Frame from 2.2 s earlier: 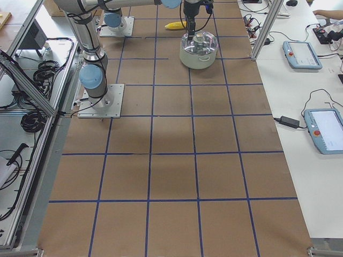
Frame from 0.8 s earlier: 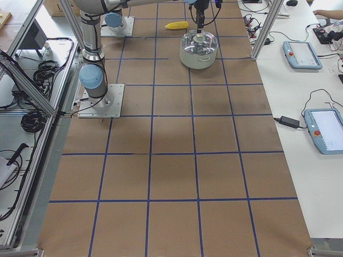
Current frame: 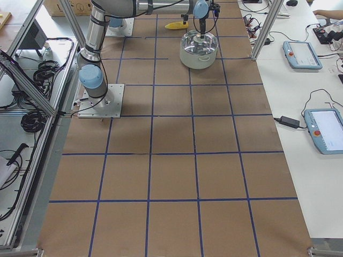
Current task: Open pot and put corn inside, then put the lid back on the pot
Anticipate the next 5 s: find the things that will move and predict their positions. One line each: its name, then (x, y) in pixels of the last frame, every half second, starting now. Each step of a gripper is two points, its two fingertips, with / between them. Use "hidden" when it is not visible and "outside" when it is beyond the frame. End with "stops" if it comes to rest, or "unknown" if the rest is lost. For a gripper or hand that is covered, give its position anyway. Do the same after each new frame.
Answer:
glass pot lid: (199, 42) (199, 42) (200, 42) (200, 42) (201, 39) (204, 49) (208, 69) (212, 88) stops
yellow corn cob: (177, 25) (177, 25) (177, 25) (177, 25) (179, 21) (183, 19) (189, 18) (195, 18) (197, 26) (199, 35) hidden
robot's left gripper: (182, 17)/(185, 24) (181, 20)/(183, 27) (180, 21)/(182, 27) (182, 22)/(183, 26) (185, 20)/(185, 21) (187, 13)/(188, 14) (194, 6)/(195, 7) (201, 17)/(202, 18) (203, 28)/(204, 29) (206, 34)/(207, 35) (205, 34)/(208, 39)
robot's right gripper: (201, 30)/(202, 38) (201, 32)/(202, 41) (200, 33)/(200, 41) (201, 36)/(201, 41) (202, 31)/(203, 36) (209, 39)/(210, 44) (215, 66)/(217, 72) (214, 81)/(216, 87) stops

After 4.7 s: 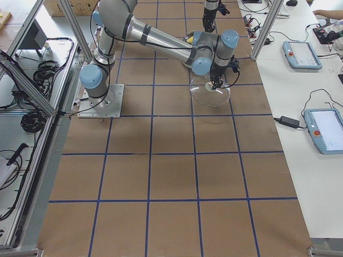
glass pot lid: (210, 90) (211, 90) (210, 76) (208, 55) (206, 46) (202, 44) stops
yellow corn cob: (199, 39) hidden hidden (200, 50) stops
robot's left gripper: (207, 35)/(208, 36) (204, 33)/(209, 39) (207, 27)/(211, 34) (208, 10)/(211, 16) outside/(200, 3) outside stops
robot's right gripper: (212, 82)/(214, 89) (213, 82)/(215, 88) (217, 75)/(219, 81) (213, 49)/(215, 54) (201, 33)/(202, 38) (199, 32)/(200, 37) (200, 35)/(201, 39) stops

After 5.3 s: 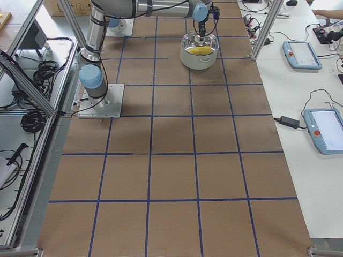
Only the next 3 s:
robot's right gripper: (201, 36)/(201, 40) (201, 35)/(202, 41) (201, 31)/(202, 40) (195, 34)/(199, 43) (185, 39)/(188, 49) (189, 35)/(192, 46) (189, 35)/(192, 46)

